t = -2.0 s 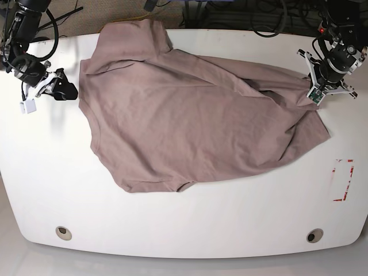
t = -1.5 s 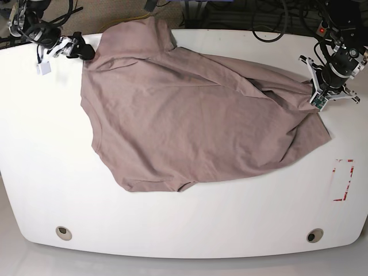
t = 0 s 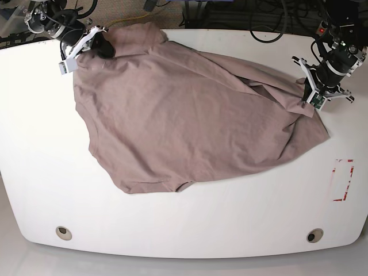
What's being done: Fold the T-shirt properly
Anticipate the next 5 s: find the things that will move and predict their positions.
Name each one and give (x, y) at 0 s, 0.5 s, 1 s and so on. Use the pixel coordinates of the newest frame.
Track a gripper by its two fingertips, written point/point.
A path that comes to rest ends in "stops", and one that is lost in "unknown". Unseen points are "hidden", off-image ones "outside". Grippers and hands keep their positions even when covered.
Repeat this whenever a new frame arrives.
dusty pink T-shirt: (184, 112) (185, 115) (183, 128) (178, 155) (189, 193) (190, 231) (182, 236) (166, 196) (168, 168) (171, 152) (171, 152)
robot's left gripper: (308, 105)/(307, 104) (321, 99)/(320, 98) (320, 133)/(319, 133) (309, 186)/(307, 185) (317, 220)/(315, 220) (349, 272)/(348, 271) outside (315, 212)/(313, 211) (303, 140)/(302, 140) (299, 113)/(294, 110) (268, 145)/(247, 133)
robot's right gripper: (109, 57)/(109, 57) (109, 57)/(109, 57) (88, 100)/(87, 100) (62, 165)/(61, 165) (59, 228)/(58, 229) outside outside (32, 211)/(32, 211) (60, 139)/(59, 139) (68, 110)/(68, 110) (71, 112)/(71, 112)

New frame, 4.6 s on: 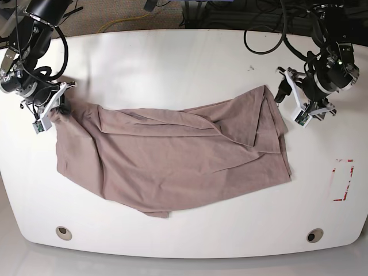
dusty pink T-shirt: (171, 152) (171, 152) (171, 152) (171, 152) (171, 152) (174, 149) (179, 144) (185, 138) (187, 136) stops
robot's left gripper: (294, 118)/(279, 108) (263, 152)/(242, 140) (256, 145)/(236, 135) (248, 144)/(240, 139) (243, 139)/(242, 139) (251, 97)/(251, 97) (272, 64)/(271, 64) (314, 80)/(302, 71) (317, 78)/(302, 67) (291, 84)/(272, 74) (290, 86)/(272, 71)
robot's right gripper: (68, 111)/(67, 111) (73, 113)/(72, 113) (73, 114)/(72, 114) (72, 117)/(72, 117) (73, 116)/(72, 117) (76, 115)/(75, 116) (81, 114)/(80, 114) (81, 113)/(81, 113) (82, 110)/(81, 111) (87, 109)/(86, 109) (88, 109)/(87, 109)

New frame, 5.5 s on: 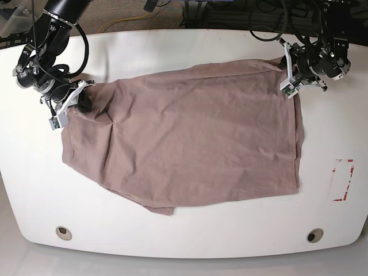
dusty pink T-shirt: (187, 136) (187, 136) (188, 135) (188, 145) (185, 162) (162, 193) (108, 215) (109, 209) (127, 208) (138, 210) (143, 201)
robot's left gripper: (287, 77)/(279, 69) (281, 76)/(279, 75) (296, 64)/(295, 63) (309, 99)/(308, 99) (321, 174)/(320, 174) (335, 234)/(334, 234) outside outside outside outside outside
robot's right gripper: (88, 109)/(87, 109) (88, 110)/(87, 110) (88, 110)/(87, 110) (90, 96)/(90, 96) (74, 151)/(74, 151) (59, 223)/(59, 223) outside outside outside outside (119, 254)/(118, 255)

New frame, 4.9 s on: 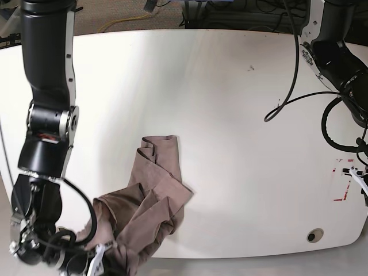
dusty pink T-shirt: (143, 204) (147, 190) (145, 190) (144, 189) (144, 189) (141, 187) (141, 187) (153, 182) (171, 173) (190, 163) (193, 162)
robot's left gripper: outside (347, 201)/(347, 201) (318, 175)/(317, 175) (310, 165)/(310, 165) (310, 164)/(310, 164) (310, 164)/(310, 164) (309, 161)/(309, 160) (309, 156)/(308, 156) (309, 156)/(309, 156) (310, 159)/(309, 159) (279, 158)/(279, 158)
robot's right gripper: outside (122, 207)/(121, 207) (105, 170)/(104, 170) (112, 167)/(87, 179) (127, 180)/(99, 195) (96, 168)/(67, 178) (156, 160)/(131, 174) (163, 165)/(139, 175) (158, 168)/(156, 168) (199, 153)/(198, 154) (219, 162)/(200, 175)

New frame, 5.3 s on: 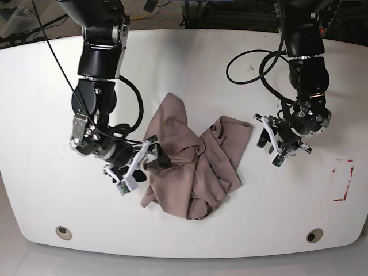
dusty pink T-shirt: (193, 162) (193, 162) (193, 162) (193, 162) (193, 162) (191, 162) (191, 162) (191, 162) (191, 162) (189, 176) (187, 199)
robot's left gripper: (269, 155)/(260, 150) (267, 149)/(258, 143) (268, 139)/(259, 133) (249, 140)/(240, 133) (212, 131)/(201, 117) (225, 146)/(202, 128) (261, 150)/(237, 134) (257, 141)/(235, 130) (244, 137)/(238, 135) (253, 142)/(252, 141) (281, 176)/(280, 176)
robot's right gripper: (165, 169)/(144, 178) (141, 129)/(122, 134) (159, 144)/(142, 144) (156, 145)/(154, 145) (154, 145)/(153, 145) (152, 145)/(151, 145) (152, 145)/(151, 145) (152, 145)/(151, 145) (152, 144)/(151, 144) (144, 151)/(143, 151) (110, 194)/(109, 194)

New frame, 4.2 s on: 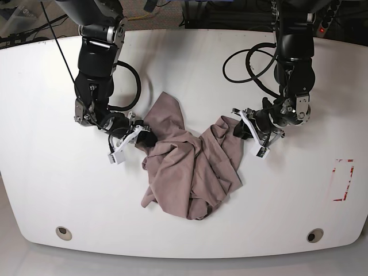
dusty pink T-shirt: (191, 162) (188, 185) (186, 208) (184, 227) (186, 196) (188, 164) (190, 137) (191, 131) (191, 128) stops
robot's left gripper: (240, 139)/(237, 137) (267, 149)/(267, 149) (298, 198)/(298, 198) (347, 232)/(346, 232) (354, 212)/(354, 212) (353, 153)/(353, 153) (348, 117)/(347, 117) (342, 111)/(342, 111) (342, 110)/(342, 110) (343, 116)/(343, 116) (344, 117)/(343, 117)
robot's right gripper: (152, 144)/(151, 144) (134, 162)/(133, 162) (91, 225)/(90, 225) outside (65, 246)/(64, 246) (79, 167)/(78, 167) (80, 119)/(79, 119) (87, 120)/(71, 123) (100, 150)/(83, 153) (115, 168)/(99, 169) (149, 165)/(133, 166)

